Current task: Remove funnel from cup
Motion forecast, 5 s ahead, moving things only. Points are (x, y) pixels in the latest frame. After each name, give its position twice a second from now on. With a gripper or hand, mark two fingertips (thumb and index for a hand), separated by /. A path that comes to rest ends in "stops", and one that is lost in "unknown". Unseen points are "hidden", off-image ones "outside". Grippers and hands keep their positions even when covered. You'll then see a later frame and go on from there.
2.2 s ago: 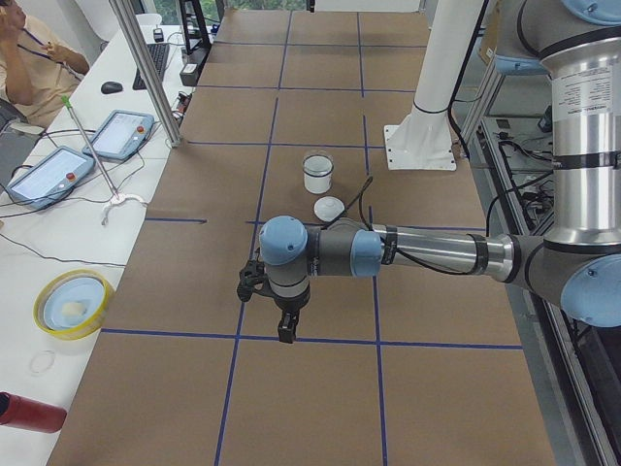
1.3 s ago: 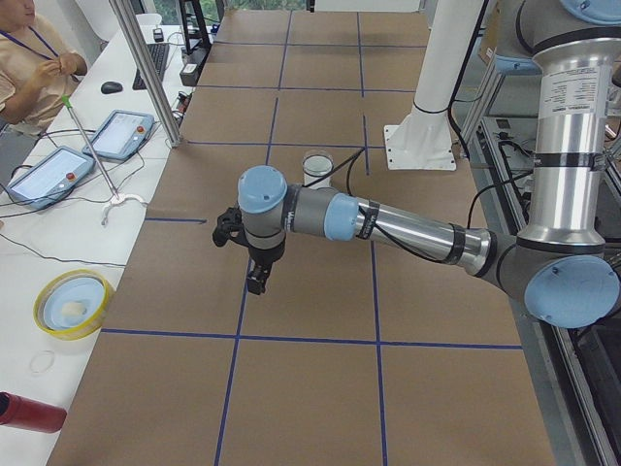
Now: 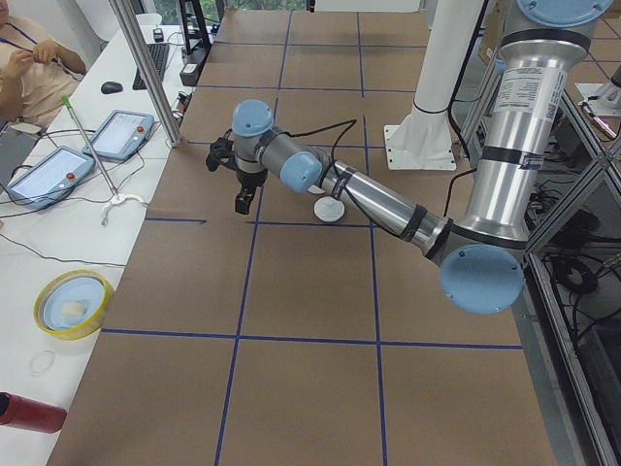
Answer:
clear glass funnel: hidden (318, 164) (318, 164) (318, 164) (318, 164) (312, 161) (287, 147) (261, 133) (237, 156) (228, 179) (228, 185)
black robot gripper: (240, 214)/(245, 213) (283, 168)/(285, 165) (310, 158)/(311, 155) (316, 156)/(317, 153) (317, 155)/(318, 152) (311, 151)/(312, 148) (281, 135)/(283, 133) (252, 120)/(254, 118) (227, 143)/(230, 141) (218, 165)/(221, 163) (227, 175)/(231, 173)

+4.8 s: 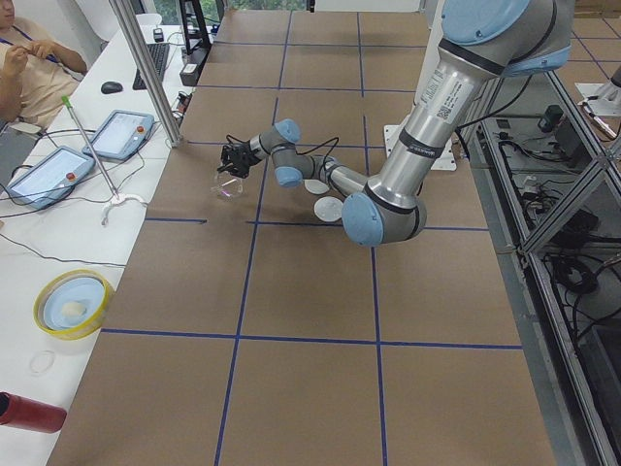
black robot gripper: (217, 172)/(220, 170) (238, 178)/(243, 177) (258, 184)/(265, 184) (278, 190)/(287, 192) (297, 199)/(303, 198) (316, 209)/(319, 205) (323, 211)/(325, 207) (325, 211)/(327, 206) stops
human hand on the left: (20, 48)/(27, 50) (21, 48)/(29, 51) (22, 49)/(30, 52) (25, 50)/(33, 53) (33, 50)/(42, 53) (42, 50)/(51, 53) (45, 52)/(55, 55) (46, 53)/(55, 58) (46, 55)/(55, 60) (41, 54)/(49, 58) (31, 51)/(40, 53)
human hand on the right: (30, 44)/(24, 49) (31, 44)/(25, 49) (31, 44)/(26, 49) (34, 45)/(29, 50) (42, 48)/(36, 53) (50, 51)/(44, 55) (51, 50)/(45, 55) (49, 49)/(44, 54) (47, 47)/(42, 53) (44, 47)/(39, 52) (41, 48)/(35, 52)

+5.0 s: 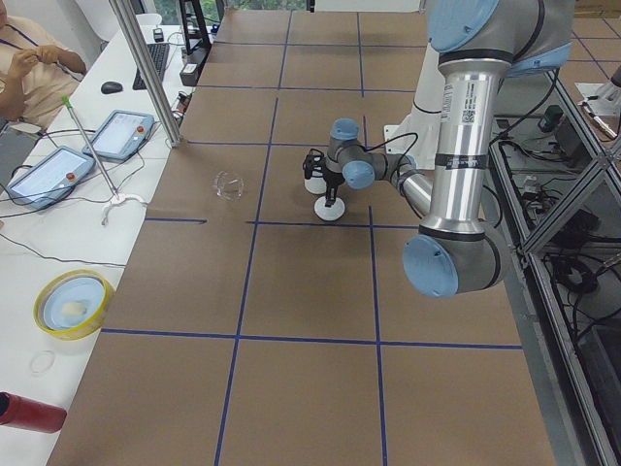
round white lid: (329, 208) (324, 193) (319, 178) (315, 163) stops
black robot gripper: (328, 207)/(330, 204) (323, 192)/(325, 189) (319, 177)/(320, 174) (314, 162)/(315, 159) stops

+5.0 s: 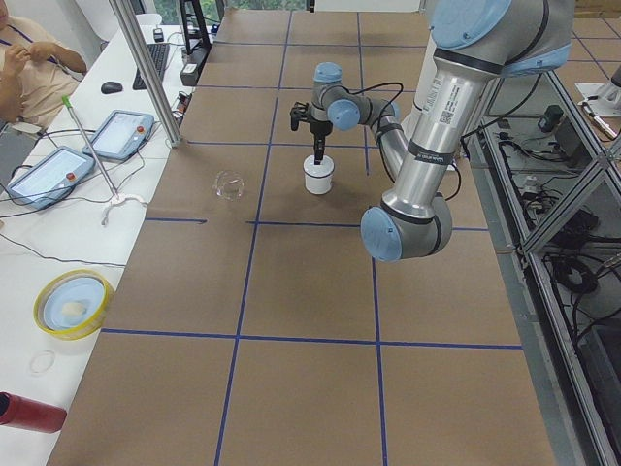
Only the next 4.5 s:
black robot gripper: (317, 165)/(318, 162) (294, 182)/(297, 181) (271, 199)/(277, 200) (270, 246)/(275, 246) (275, 303)/(278, 300) (279, 346)/(281, 342) stops

